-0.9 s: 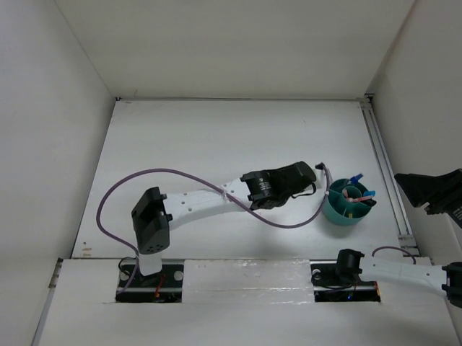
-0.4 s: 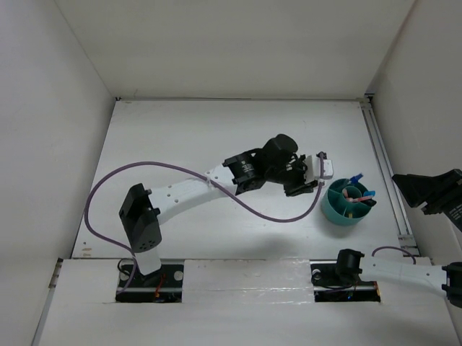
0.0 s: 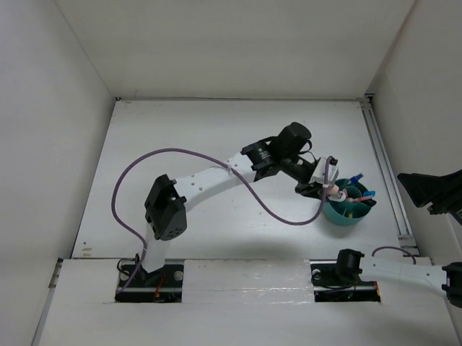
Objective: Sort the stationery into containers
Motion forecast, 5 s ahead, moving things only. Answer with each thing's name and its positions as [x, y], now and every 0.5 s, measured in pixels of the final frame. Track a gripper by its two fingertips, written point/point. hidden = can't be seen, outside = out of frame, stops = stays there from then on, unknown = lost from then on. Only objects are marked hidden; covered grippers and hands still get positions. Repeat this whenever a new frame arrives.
pink and white mini stapler: [336, 193] [340, 198] [342, 197] [341, 195] [345, 190] [343, 195] [344, 193] [344, 194] stops
robot's left gripper: [333, 194]/[330, 200] [342, 200]/[338, 205] [339, 205]/[337, 207] [340, 203]/[336, 205] [346, 196]/[342, 199] [346, 198]/[341, 202] [348, 196]/[344, 200] [347, 198]/[344, 202] stops
robot's right gripper: [399, 171]/[410, 172] [399, 171]/[410, 172] [387, 170]/[399, 170] [383, 170]/[396, 171] [384, 172]/[397, 172] [378, 175]/[391, 175] [373, 178]/[386, 177] [372, 179]/[385, 178] [370, 180]/[383, 179] [368, 181]/[380, 179] [365, 182]/[377, 180]

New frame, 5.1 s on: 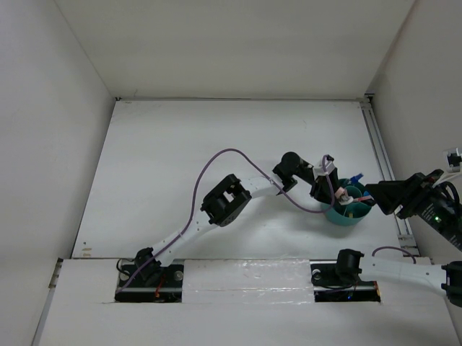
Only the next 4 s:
pink and white mini stapler: [344, 197] [338, 205] [336, 205] [337, 205] [337, 205] [337, 205] hidden [337, 205] [337, 205]
robot's left gripper: [346, 200]/[342, 204] [345, 200]/[340, 207] [344, 199]/[338, 208] [339, 187]/[331, 199] [320, 115]/[319, 143] [228, 82]/[256, 94] [125, 141]/[154, 129] [124, 161]/[153, 149] [119, 159]/[147, 147]
robot's right gripper: [365, 183]/[377, 180] [364, 183]/[376, 181] [360, 183]/[372, 180] [358, 182]/[370, 178] [355, 176]/[370, 172] [333, 169]/[356, 165] [284, 160]/[313, 158] [323, 148]/[350, 152] [333, 153]/[361, 158]

